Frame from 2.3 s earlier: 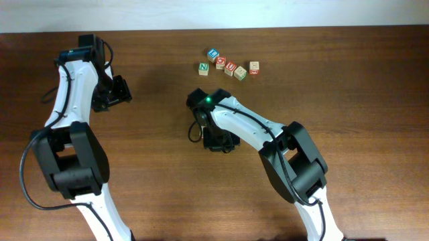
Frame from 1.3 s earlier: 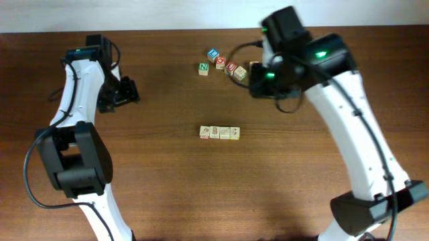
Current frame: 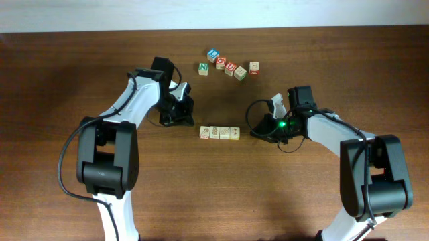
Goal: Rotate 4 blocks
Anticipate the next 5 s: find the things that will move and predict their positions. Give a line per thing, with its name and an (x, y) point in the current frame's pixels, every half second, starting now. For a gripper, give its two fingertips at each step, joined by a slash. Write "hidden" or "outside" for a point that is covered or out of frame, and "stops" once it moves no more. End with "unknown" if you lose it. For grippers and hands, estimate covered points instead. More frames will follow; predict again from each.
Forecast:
pale wooden block: (214, 133) (215, 133) (216, 133) (216, 133) (217, 132) (215, 132) (213, 131) (211, 130) (208, 129) (207, 127) (206, 127)
pale wooden block: (225, 133) (225, 133) (225, 133) (226, 133) (226, 133) (225, 133) (223, 131) (220, 130) (218, 129) (214, 124) (212, 123)
wooden block with yellow side: (235, 133) (235, 133) (235, 133) (236, 133) (236, 133) (235, 134) (233, 132) (230, 129) (228, 127) (223, 120) (219, 119)
robot's left gripper: (194, 123)/(194, 123) (198, 130)/(198, 130) (201, 131)/(201, 131) (202, 131)/(202, 131) (202, 129)/(202, 129) (202, 129)/(202, 129) (200, 129)/(200, 129) (198, 129)/(198, 129) (195, 129)/(195, 129) stops
robot's right gripper: (251, 133)/(252, 134) (251, 133)/(251, 133) (247, 133)/(247, 133) (243, 133)/(243, 133) (243, 133)/(243, 133) (242, 134)/(242, 134) (240, 133)/(240, 133) (237, 132)/(237, 132) (233, 126)/(233, 126) (223, 118)/(224, 118) (220, 119)/(220, 119)

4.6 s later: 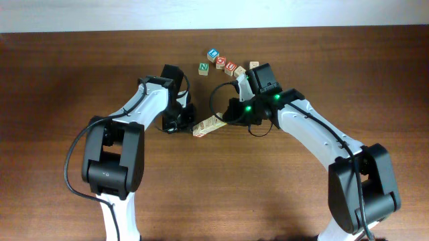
pale wooden block: (214, 123) (212, 123) (208, 124) (206, 125) stops
wooden block with yellow side: (222, 119) (218, 119) (212, 120) (207, 122) stops
robot's left gripper: (194, 130)/(194, 130) (194, 130)/(194, 130) (194, 130)/(194, 130) (200, 132)/(200, 132) (197, 130)/(197, 130) (175, 124)/(175, 124) (175, 124)/(175, 124) (175, 125)/(175, 125) (166, 108)/(166, 108) (103, 90)/(140, 92) (91, 101)/(138, 104)
robot's right gripper: (223, 118)/(224, 118) (218, 119)/(218, 119) (214, 121)/(214, 121) (209, 121)/(209, 121) (208, 121)/(209, 121) (205, 120)/(205, 120) (205, 119)/(205, 119) (204, 117)/(204, 117) (221, 97)/(221, 97) (284, 116)/(323, 110) (317, 147)/(363, 139)

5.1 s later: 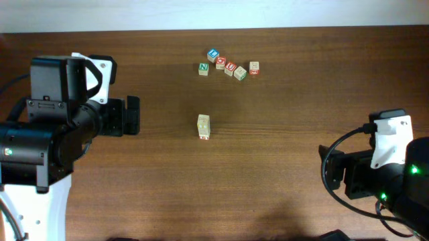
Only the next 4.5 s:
robot's left gripper: (91, 101)/(137, 104) (91, 102)/(137, 104) (91, 102)/(137, 104) (91, 102)/(137, 104) (87, 104)/(133, 106) (91, 127)/(134, 130) (104, 146)/(143, 150) (104, 149)/(142, 153) stops
robot's right gripper: (319, 146)/(365, 138) (303, 139)/(343, 127) (297, 150)/(332, 144) stops

